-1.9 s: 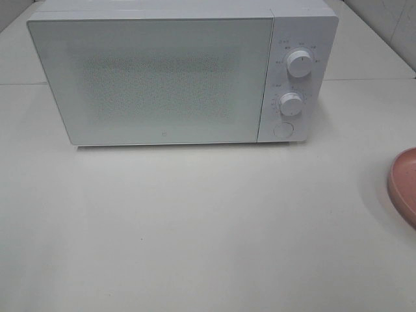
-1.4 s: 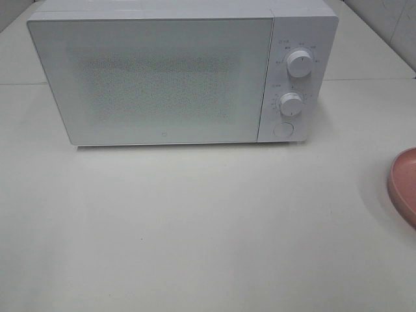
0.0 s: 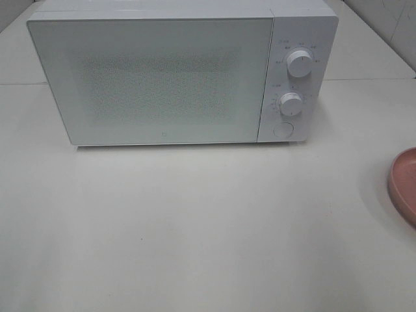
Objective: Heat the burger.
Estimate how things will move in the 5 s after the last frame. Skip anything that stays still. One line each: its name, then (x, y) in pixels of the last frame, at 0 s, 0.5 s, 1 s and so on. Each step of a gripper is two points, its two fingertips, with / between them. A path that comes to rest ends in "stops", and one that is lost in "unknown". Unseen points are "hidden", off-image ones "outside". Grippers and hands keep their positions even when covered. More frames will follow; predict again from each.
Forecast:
black robot gripper: outside outside (413, 160)/(415, 155) (406, 161)/(409, 156) (398, 162)/(401, 157) (390, 163)/(394, 159) (338, 155)/(343, 148) (298, 147)/(302, 142) (278, 139)/(281, 135) (272, 139)/(275, 135) (277, 137)/(279, 133)

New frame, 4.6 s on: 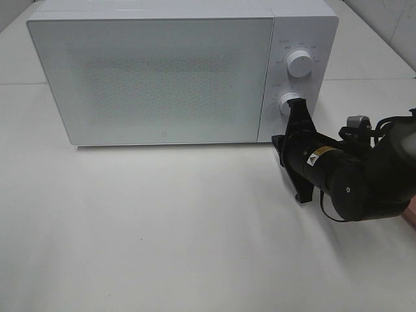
white microwave door: (158, 83) (158, 83) (158, 83) (158, 83) (158, 83) (152, 105) (119, 131) (97, 148) (94, 150) stops
black robot gripper: (272, 140)/(274, 136) (278, 136)/(280, 133) (278, 133)/(281, 129) (276, 131)/(279, 126) (275, 131)/(278, 126) (275, 131)/(278, 126) (276, 130)/(279, 126) (276, 130)/(279, 126) (274, 132)/(277, 128) (280, 136)/(283, 132) (288, 144)/(291, 140)

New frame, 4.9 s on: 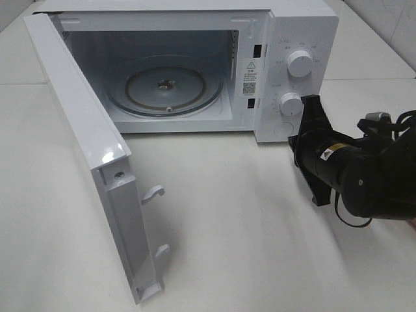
black robot gripper: (288, 140)/(291, 136) (286, 161)/(290, 155) (275, 191)/(280, 189) (300, 192)/(337, 188) (325, 192)/(395, 187) (362, 200)/(414, 193) (371, 205)/(415, 198) (369, 211)/(415, 203) (388, 210)/(409, 204) (396, 210)/(405, 206) (396, 214)/(404, 208)

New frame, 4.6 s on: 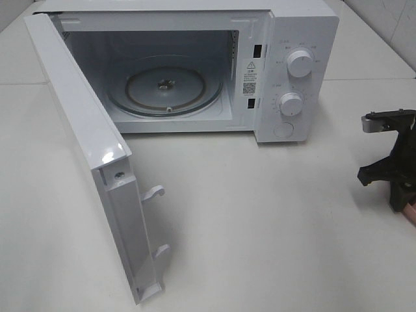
pink plate: (415, 189) (415, 183) (415, 177) (405, 178) (357, 193) (287, 191) (235, 169) (213, 157) (198, 145) (183, 133) (169, 119)
burger: hidden hidden hidden hidden (376, 164) (301, 153) (243, 129) (220, 121) (204, 113) (190, 105) (178, 92)
black robot gripper: (396, 211)/(404, 206) (396, 214)/(403, 209) (395, 218)/(402, 211) (391, 222)/(396, 213) (369, 233)/(372, 222) (326, 228)/(327, 216) (282, 197)/(281, 187) (259, 184)/(257, 174) (238, 168)/(236, 158) (220, 154)/(218, 145) (203, 139)/(201, 132)

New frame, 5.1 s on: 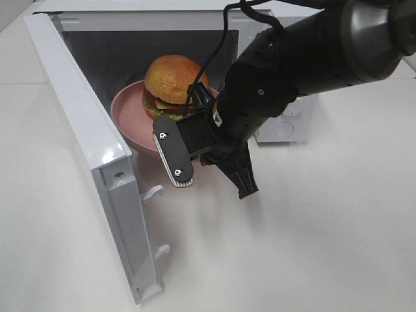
pink plate: (166, 116) (156, 106) (147, 96) (146, 88) (157, 84) (159, 81) (156, 77) (156, 80) (155, 81) (155, 83) (154, 84)
burger: (176, 89) (164, 79) (152, 68) (148, 61) (157, 59) (159, 57) (156, 53) (157, 57) (156, 57) (155, 59) (155, 60)
black robot gripper: (200, 136)/(198, 129) (187, 125)/(185, 118) (175, 114)/(173, 107) (170, 105)/(168, 98) (176, 100)/(174, 94) (176, 98)/(174, 91) (173, 95)/(171, 88) (172, 99)/(170, 92) (171, 100)/(169, 91) (171, 105)/(166, 83) (171, 111)/(163, 73)

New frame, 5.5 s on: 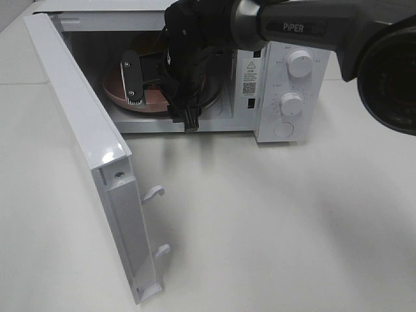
black robot gripper: (173, 112)/(166, 66) (177, 112)/(172, 62) (189, 119)/(184, 66) (200, 126)/(195, 70) (224, 135)/(221, 75) (265, 159)/(264, 94) (304, 173)/(309, 107) (371, 150)/(387, 98) (415, 148)/(415, 104) outside outside

